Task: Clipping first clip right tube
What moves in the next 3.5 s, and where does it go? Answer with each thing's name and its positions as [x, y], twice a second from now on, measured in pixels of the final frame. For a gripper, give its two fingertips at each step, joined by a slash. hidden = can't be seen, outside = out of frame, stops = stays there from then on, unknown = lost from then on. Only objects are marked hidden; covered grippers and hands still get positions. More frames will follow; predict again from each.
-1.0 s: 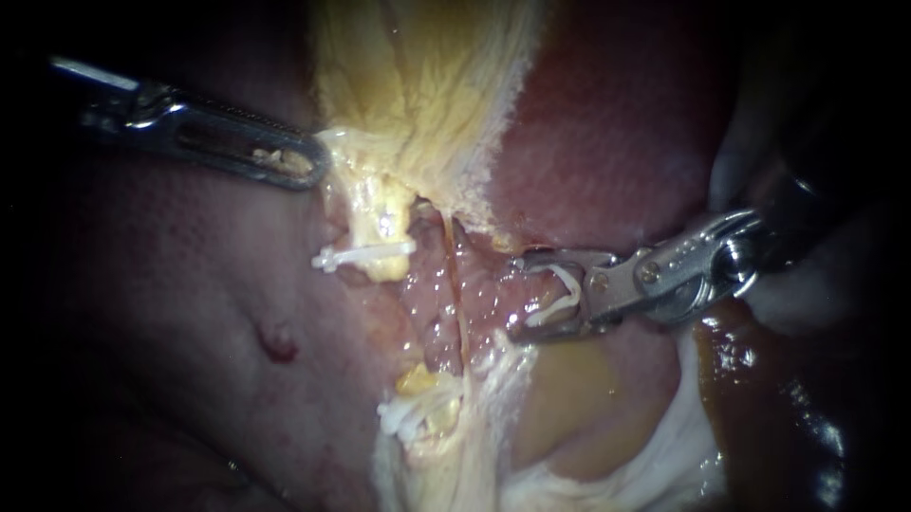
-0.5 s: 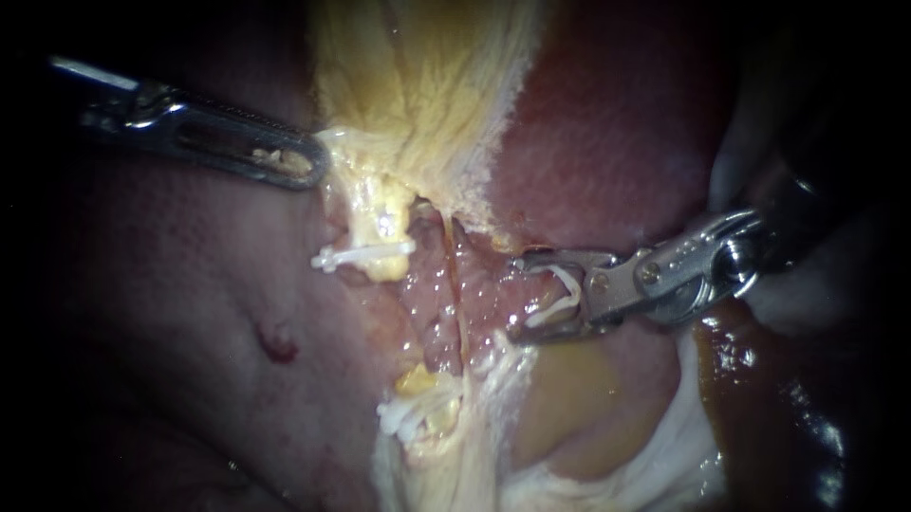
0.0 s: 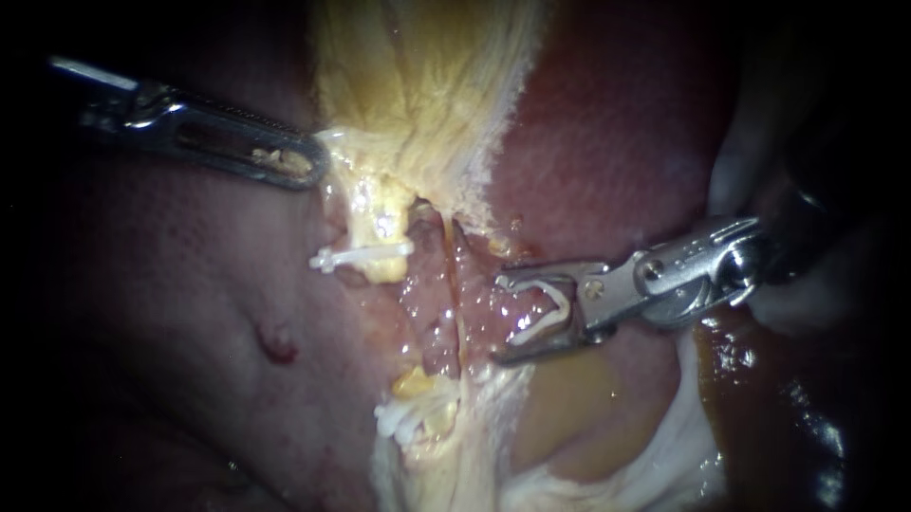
white surgical clip: [539, 309] [511, 322] [483, 337] [466, 352] [463, 377] [460, 396] [467, 391] [465, 387]
right gripper (clip applier): [500, 279]/[492, 357] [471, 294]/[464, 371] [438, 312]/[436, 388] [420, 329]/[422, 403] [410, 355]/[423, 430] [401, 376]/[422, 451] [409, 381]/[430, 445] [408, 393]/[419, 417]

